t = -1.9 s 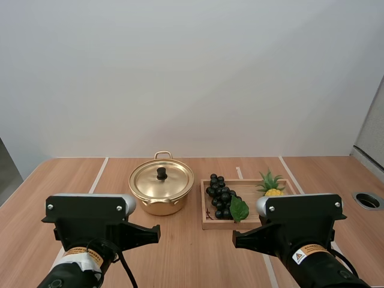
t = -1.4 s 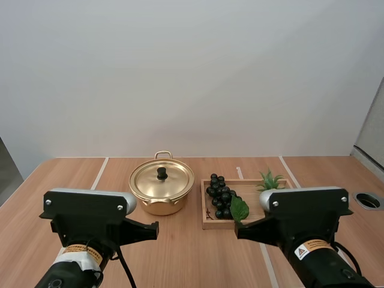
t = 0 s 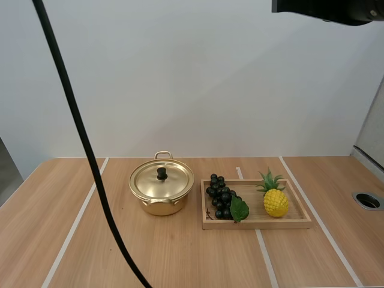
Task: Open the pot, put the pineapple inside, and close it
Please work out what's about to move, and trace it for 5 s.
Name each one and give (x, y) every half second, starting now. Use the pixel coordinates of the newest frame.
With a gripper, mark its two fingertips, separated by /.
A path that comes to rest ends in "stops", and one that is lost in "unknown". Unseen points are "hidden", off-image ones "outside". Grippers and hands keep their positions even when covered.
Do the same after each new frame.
gold pot lid with black knob: (161, 179) (161, 179) (161, 179) (161, 179) (161, 179) (161, 179) (161, 179) (161, 179) (162, 178) (160, 154) (157, 118)
robot's left gripper: outside (115, 6)/(115, 6) (138, 52)/(138, 52) (150, 91)/(150, 91) (161, 130)/(161, 130) (155, 145)/(172, 151) (156, 160)/(174, 167) (157, 169)/(174, 176) (161, 173)/(170, 177) (162, 167)/(169, 170) (156, 106)/(164, 111)
robot's right gripper: outside (297, 51)/(297, 51) (301, 60)/(301, 60) (290, 100)/(290, 100) (290, 119)/(290, 119) (290, 120)/(290, 120) (290, 120)/(290, 120) (290, 120)/(290, 120) (290, 120)/(290, 120) (290, 121)/(290, 121) (292, 148)/(292, 148)

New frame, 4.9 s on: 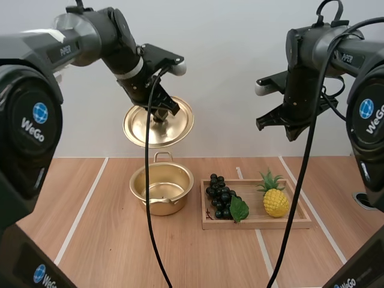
gold pot lid with black knob: (158, 121) (152, 104) (152, 107) (152, 109) (152, 111) (152, 111) (152, 111) (147, 75) (138, 16) hidden hidden
yellow toy pineapple: (274, 196) (274, 196) (274, 196) (274, 196) (274, 196) (274, 196) (274, 196) (273, 171) (271, 129) (238, 115) (203, 126)
robot's left gripper: (159, 117)/(167, 121) (152, 95)/(161, 101) (152, 98)/(160, 103) (152, 99)/(160, 105) (152, 102)/(160, 107) (153, 101)/(161, 107) (153, 101)/(161, 107) (153, 96)/(160, 103) (139, 15)/(150, 24) outside outside
robot's right gripper: (291, 136)/(291, 136) (285, 177)/(298, 174) (267, 180)/(291, 175) (264, 197)/(292, 191) (263, 201)/(289, 194) (262, 208)/(287, 201) (263, 211)/(285, 205) (263, 207)/(285, 201) (262, 147)/(286, 142) (232, 129)/(255, 124) (196, 141)/(217, 134)

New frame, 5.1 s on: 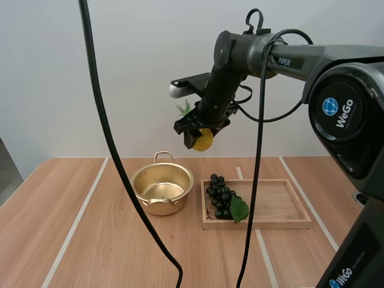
yellow toy pineapple: (197, 128) (164, 158) (156, 174) (160, 181) (162, 184) (164, 184) (166, 185) stops
robot's right gripper: (189, 145)/(209, 137) (158, 176)/(175, 164) (151, 190)/(168, 178) (155, 204)/(170, 191) (162, 204)/(177, 191) (163, 207)/(178, 194) (163, 207)/(178, 193) (162, 207)/(179, 192) (154, 169)/(172, 154) (176, 116)/(179, 114) (264, 59)/(264, 59)

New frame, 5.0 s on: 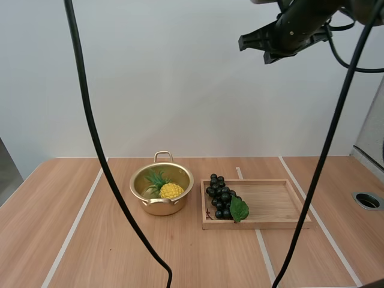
gold pot lid with black knob: hidden hidden (150, 103) (156, 145) (159, 164) (160, 174) (160, 177) stops
robot's left gripper: outside outside (149, 97)/(159, 102) (155, 138)/(164, 143) (158, 156)/(167, 160) (161, 167)/(169, 170) (161, 172)/(168, 175) (156, 172)/(175, 181) (160, 155)/(175, 161) (138, 80)/(138, 80) (93, 28)/(93, 28)
robot's right gripper: (264, 59)/(264, 59) (281, 94)/(281, 94) (280, 126)/(281, 126) (277, 144)/(277, 144) (275, 153)/(275, 153) (275, 153)/(275, 153) (275, 153)/(275, 153) (275, 153)/(275, 153) (275, 153)/(275, 153) (285, 115)/(285, 115) (313, 77)/(313, 77)

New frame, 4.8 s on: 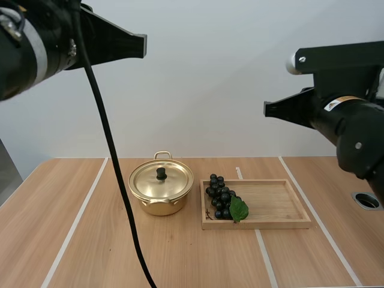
robot's left gripper: (92, 28)/(92, 28) (102, 64)/(102, 64) (116, 114)/(116, 114) (120, 139)/(120, 139) (138, 201)/(138, 201) (123, 204)/(139, 206) (131, 214)/(146, 214) (137, 215)/(151, 216) (126, 208)/(126, 208) (120, 208)/(120, 208) (120, 208)/(120, 208)
robot's right gripper: (305, 98)/(305, 98) (287, 82)/(287, 82) (265, 99)/(266, 99) (277, 145)/(277, 145) (262, 189)/(262, 189) (255, 209)/(263, 208) (262, 215)/(273, 215) (263, 215)/(273, 215) (278, 215)/(279, 215) (279, 213)/(279, 212) (277, 216)/(277, 216)

